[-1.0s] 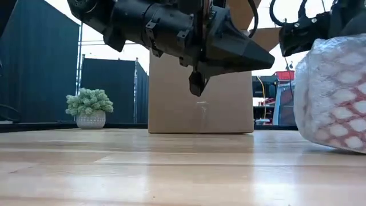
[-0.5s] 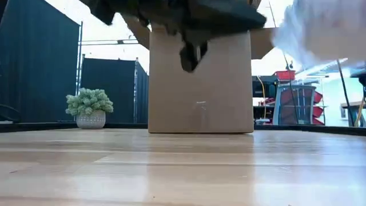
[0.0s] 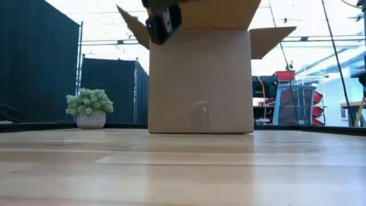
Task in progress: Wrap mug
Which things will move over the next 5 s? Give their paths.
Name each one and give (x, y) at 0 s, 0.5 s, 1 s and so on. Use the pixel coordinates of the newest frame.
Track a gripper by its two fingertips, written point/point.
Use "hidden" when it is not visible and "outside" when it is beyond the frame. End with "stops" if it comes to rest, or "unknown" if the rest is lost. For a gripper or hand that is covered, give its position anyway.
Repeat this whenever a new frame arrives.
left gripper: outside outside (210, 34)/(206, 40) (210, 34)/(207, 40) (204, 23)/(201, 29) outside (103, 12)/(101, 14) (94, 21)/(91, 23) (90, 22)/(88, 25) (85, 23)/(83, 26) (89, 31)/(87, 34)
right gripper: outside outside outside outside outside outside (272, 35)/(273, 38) (268, 43)/(270, 46) (274, 59)/(276, 62) (284, 48)/(285, 51) (283, 51)/(284, 54)

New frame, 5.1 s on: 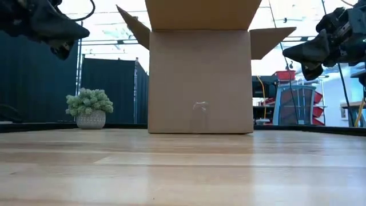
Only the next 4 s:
left gripper: (90, 32)/(88, 35) (92, 39)/(91, 42) (95, 46)/(94, 49) (95, 49)/(94, 52) stops

